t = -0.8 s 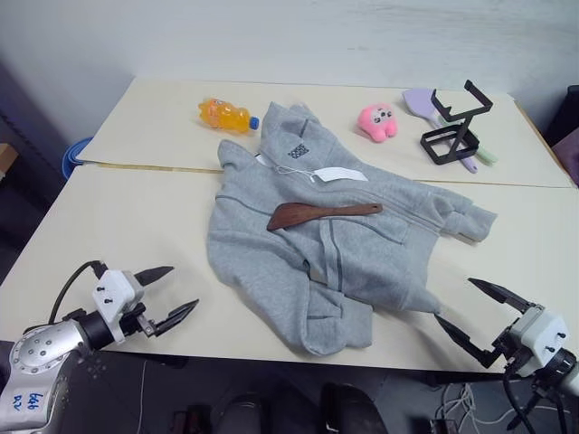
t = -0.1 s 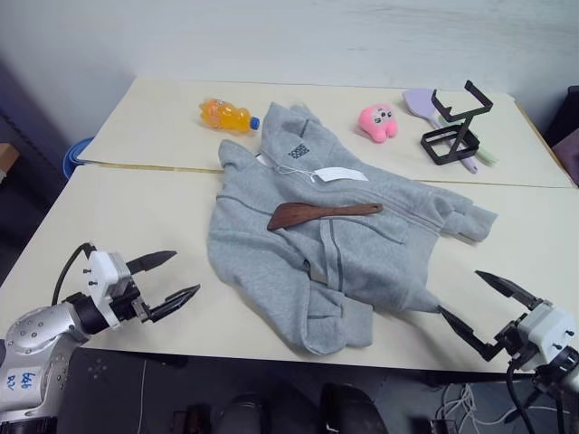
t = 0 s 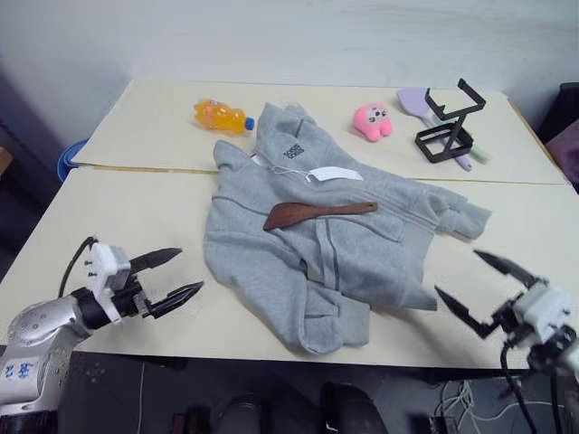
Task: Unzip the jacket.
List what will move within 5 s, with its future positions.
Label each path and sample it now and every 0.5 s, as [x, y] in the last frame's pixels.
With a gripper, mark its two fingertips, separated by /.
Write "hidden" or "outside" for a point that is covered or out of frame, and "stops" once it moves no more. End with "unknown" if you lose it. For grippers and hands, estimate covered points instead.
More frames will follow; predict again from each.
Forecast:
brown wooden spatula: [314, 212] [313, 212] [311, 203] [432, 183] [549, 221] [568, 255] [566, 258] [569, 259] [575, 263] stops
gray zip-up jacket: [327, 229] [325, 228] [324, 228] [332, 229] [329, 229] [329, 229] [334, 232] [337, 237] [344, 244] [342, 244] [347, 244]
white paper tag: [336, 174] [334, 173] [334, 172] [343, 173] [339, 173] [338, 173] [345, 174] [350, 178] [358, 183] stops
left gripper: [183, 250]/[204, 282] [217, 241]/[235, 274] [223, 241]/[242, 273] [235, 243]/[253, 277] [249, 243]/[266, 279] [223, 223]/[240, 261] [207, 243]/[220, 273] [213, 297]/[219, 313] [222, 330]/[220, 334] [225, 252]/[222, 279] [244, 216]/[240, 252]
right gripper: [472, 250]/[434, 286] [391, 189]/[375, 231] [361, 191]/[358, 209] [478, 206]/[477, 212] outside [492, 245]/[462, 290] [473, 262]/[448, 297] [442, 290]/[424, 310] [422, 321]/[411, 328] [421, 315]/[409, 322] [417, 314]/[406, 319]

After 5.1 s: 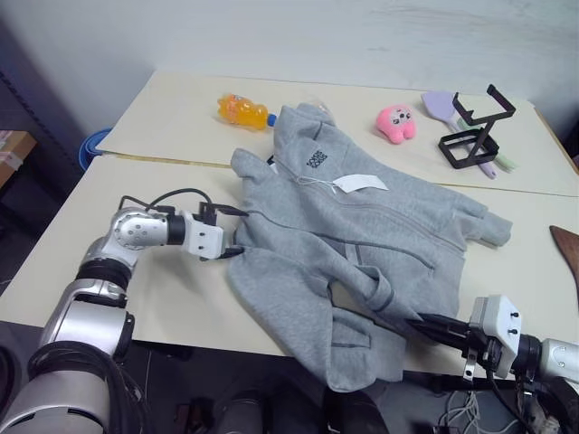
brown wooden spatula: [576, 264] [574, 265] [563, 261] [565, 262] [568, 261] [572, 259] [566, 256] [565, 257] [568, 258] [556, 253] [556, 252]
gray zip-up jacket: [349, 244] [348, 246] [332, 258] [327, 282] [330, 283] [331, 281] [327, 277] [326, 277] [330, 276] [327, 280] [326, 278]
white paper tag: [361, 183] [358, 184] [341, 192] [326, 218] [325, 224] [326, 225] [322, 224] [338, 192] [433, 183] [566, 203] [548, 215]
left gripper: [250, 214]/[245, 250] [260, 241]/[259, 251] [225, 284]/[225, 290] [218, 358]/[218, 365] [222, 276]/[224, 307] [252, 236]/[251, 277] [261, 247]/[259, 286] [261, 245]/[263, 283] [262, 245]/[267, 282] [255, 250]/[261, 287] [252, 250]/[258, 287]
right gripper: [416, 314]/[405, 319] [411, 309]/[400, 316] [416, 318]/[405, 325] [438, 371]/[429, 382] [434, 304]/[429, 334] [366, 236]/[351, 253] [309, 230]/[303, 234] [318, 218]/[317, 221] [419, 201]/[420, 204] [551, 219]/[550, 223] [519, 240]/[518, 243]

